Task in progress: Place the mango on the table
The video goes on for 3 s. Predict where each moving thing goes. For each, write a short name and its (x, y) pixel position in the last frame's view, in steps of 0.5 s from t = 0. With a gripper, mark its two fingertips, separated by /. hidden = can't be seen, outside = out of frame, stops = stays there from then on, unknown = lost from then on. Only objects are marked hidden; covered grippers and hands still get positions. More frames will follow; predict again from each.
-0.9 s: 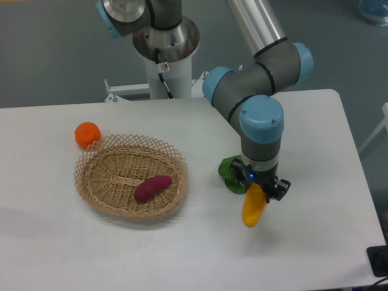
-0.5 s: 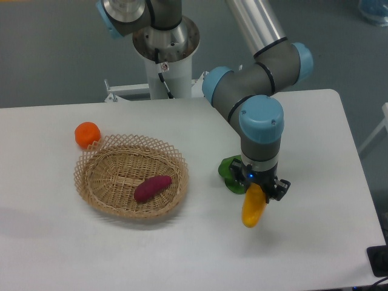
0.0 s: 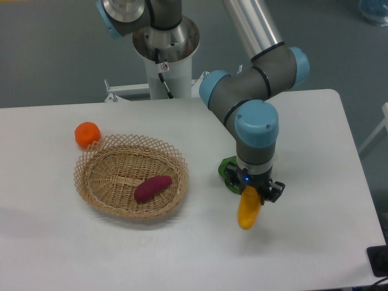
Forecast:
yellow mango: (249, 207) (238, 211) (235, 215) (238, 214) (236, 210) stops
gripper: (258, 200)/(245, 194) (245, 205)/(231, 199) (246, 208)/(223, 198) (252, 211)/(222, 198) (268, 215)/(236, 200) (282, 203)/(250, 185) (281, 201)/(250, 180)

